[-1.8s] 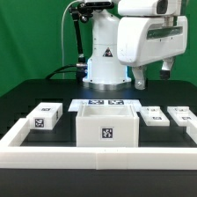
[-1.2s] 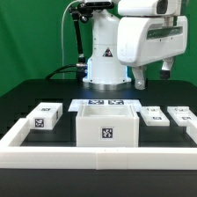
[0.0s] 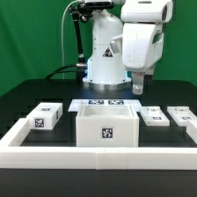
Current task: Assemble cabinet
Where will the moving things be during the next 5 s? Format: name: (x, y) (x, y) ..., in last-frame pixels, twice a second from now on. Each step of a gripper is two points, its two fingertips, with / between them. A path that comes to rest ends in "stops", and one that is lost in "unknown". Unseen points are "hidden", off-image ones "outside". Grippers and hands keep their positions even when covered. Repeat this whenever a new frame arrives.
white cabinet body: (107, 125) (107, 125) (107, 125) (107, 125) (107, 125) (107, 125) (107, 125) (105, 124) (104, 124) (106, 125) (115, 129)
gripper: (139, 92)/(145, 84) (135, 95)/(132, 89) (127, 98)/(126, 90) (125, 99)/(124, 91) (118, 105)/(118, 96) (118, 114)/(118, 103) (118, 116)/(118, 105) (118, 111)/(118, 109) (118, 110)/(118, 110) (117, 111)/(117, 110) (129, 116)/(129, 115)

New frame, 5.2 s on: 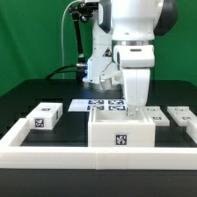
white cabinet body: (121, 131) (145, 132) (162, 135) (164, 136) (172, 138) stops
gripper: (131, 116)/(131, 116) (156, 119)/(156, 119) (168, 120)/(168, 120) (172, 121)/(171, 120) (177, 121)/(176, 120) (179, 125)/(173, 116) (180, 128)/(171, 114) (180, 113)/(170, 102) (182, 101)/(173, 92) (182, 100)/(174, 91) (187, 105)/(178, 96)

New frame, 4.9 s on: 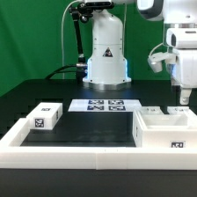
white cabinet door: (183, 116) (183, 116) (183, 116) (184, 116) (183, 114) (180, 107) (169, 104) (167, 104) (168, 103) (169, 103) (171, 103)
gripper: (186, 104)/(178, 95) (187, 112)/(178, 101) (186, 114)/(178, 104) (181, 113)/(179, 110) (180, 112)/(180, 111) (178, 101)/(177, 100) (162, 99)/(161, 98) (163, 98)/(162, 97) (163, 98)/(163, 97) (166, 97)/(166, 96) (166, 97)/(166, 97)

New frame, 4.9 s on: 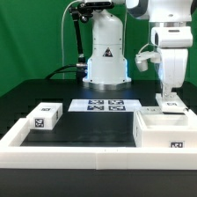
white cabinet door: (171, 102) (171, 104) (171, 105) (170, 104) (168, 103) (167, 104) (168, 104) (169, 103) (170, 104) (170, 105) (173, 108)
gripper: (166, 97)/(166, 97) (166, 99)/(166, 98) (166, 99)/(165, 99) (165, 100)/(164, 99) (162, 97)/(161, 97) (162, 98)/(162, 97) (163, 99)/(163, 98) (164, 98)/(163, 97) (165, 98)/(164, 97) (165, 101)/(165, 100) (166, 103)/(166, 102)

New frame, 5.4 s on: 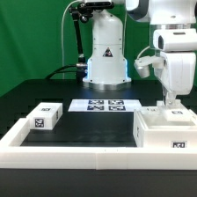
white cabinet door: (175, 110) (177, 113) (178, 116) (181, 119) (184, 121) stops
gripper: (169, 105)/(168, 104) (170, 107)/(169, 106) (175, 112)/(174, 111) (176, 113)/(175, 112) (179, 117)/(178, 115) (182, 122)/(174, 111) (183, 124)/(173, 110) (177, 107)/(167, 96) (169, 101)/(162, 91) (164, 104)/(157, 93) (157, 109)/(152, 99)

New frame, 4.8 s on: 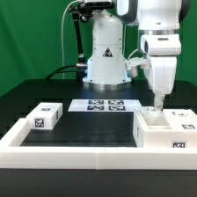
white cabinet door: (155, 116) (155, 116) (155, 116) (155, 117) (155, 117) (155, 116) (157, 112) (156, 109) (151, 107) (147, 105) (143, 103)
gripper: (159, 107)/(153, 97) (157, 110)/(152, 99) (158, 116)/(153, 105) (156, 114)/(153, 107) (155, 111)/(154, 110) (155, 111)/(154, 110) (156, 106)/(156, 105) (155, 99)/(154, 98) (146, 97)/(145, 96) (143, 96)/(143, 95) (141, 97)/(141, 96)

